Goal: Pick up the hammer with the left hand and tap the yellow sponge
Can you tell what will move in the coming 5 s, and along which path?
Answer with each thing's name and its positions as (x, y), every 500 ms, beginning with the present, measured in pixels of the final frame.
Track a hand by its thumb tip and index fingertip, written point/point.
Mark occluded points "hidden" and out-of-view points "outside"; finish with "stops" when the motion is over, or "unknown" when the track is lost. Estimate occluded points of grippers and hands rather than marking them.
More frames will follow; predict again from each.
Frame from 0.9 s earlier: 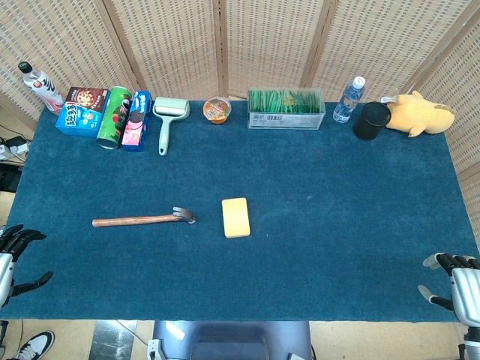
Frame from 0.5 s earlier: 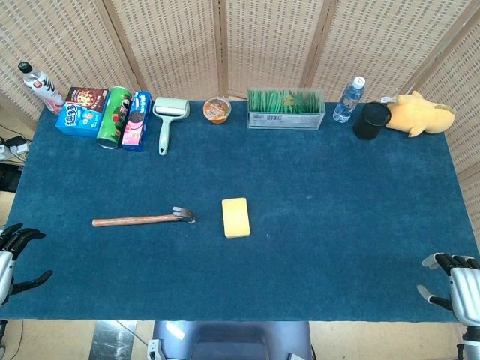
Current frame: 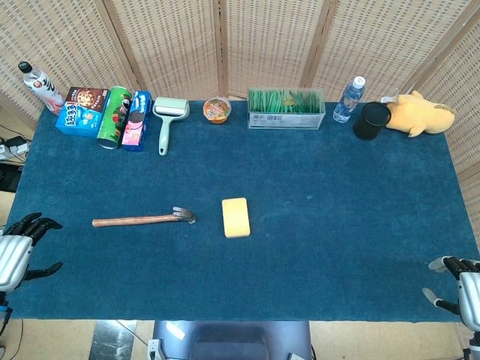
claw hammer with wooden handle: (145, 219) (145, 219) (145, 219) (145, 219) (145, 220) (141, 218) (146, 208) (160, 211) (182, 215) (193, 215) (195, 214)
left hand: (62, 263)/(62, 227) (97, 241)/(105, 207) (129, 234)/(138, 204) (152, 231)/(159, 207) (157, 230)/(163, 216) (162, 227)/(166, 215) (171, 217)/(174, 204) (185, 220)/(187, 207) (207, 225)/(210, 213) (218, 228)/(220, 215) (222, 227)/(224, 213)
right hand: (423, 289)/(429, 266) (435, 295)/(443, 272) (442, 297)/(451, 275) (449, 301)/(459, 279) (454, 304)/(465, 283) (459, 307)/(471, 285) (459, 306)/(472, 285) (459, 308)/(472, 286) (468, 311)/(478, 290) outside outside

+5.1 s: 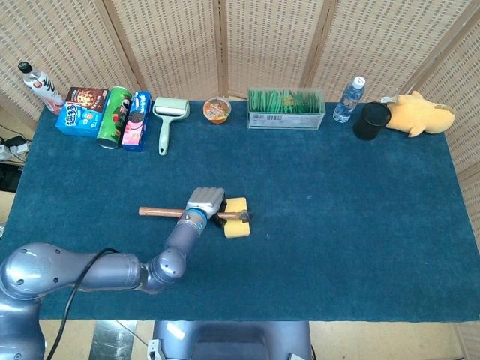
claw hammer with wooden handle: (196, 214) (187, 211) (184, 214) (189, 212) (181, 210) (159, 207) (145, 200) (136, 200) (155, 208) stops
left hand: (222, 227)/(224, 213) (215, 222)/(219, 211) (209, 225)/(212, 214) (214, 223)/(217, 212) (208, 218)/(213, 208) (187, 210)/(188, 199) (174, 199)/(170, 187) (164, 203)/(164, 189) (162, 214)/(172, 168) (140, 219)/(146, 170) (109, 236)/(109, 184)
right hand: outside (471, 310)/(478, 290) (473, 310)/(478, 290) outside (472, 312)/(478, 291) (460, 307)/(474, 287) (455, 305)/(469, 284) (457, 306)/(471, 285) (458, 305)/(472, 284) (454, 301)/(466, 279) (437, 291)/(446, 269)

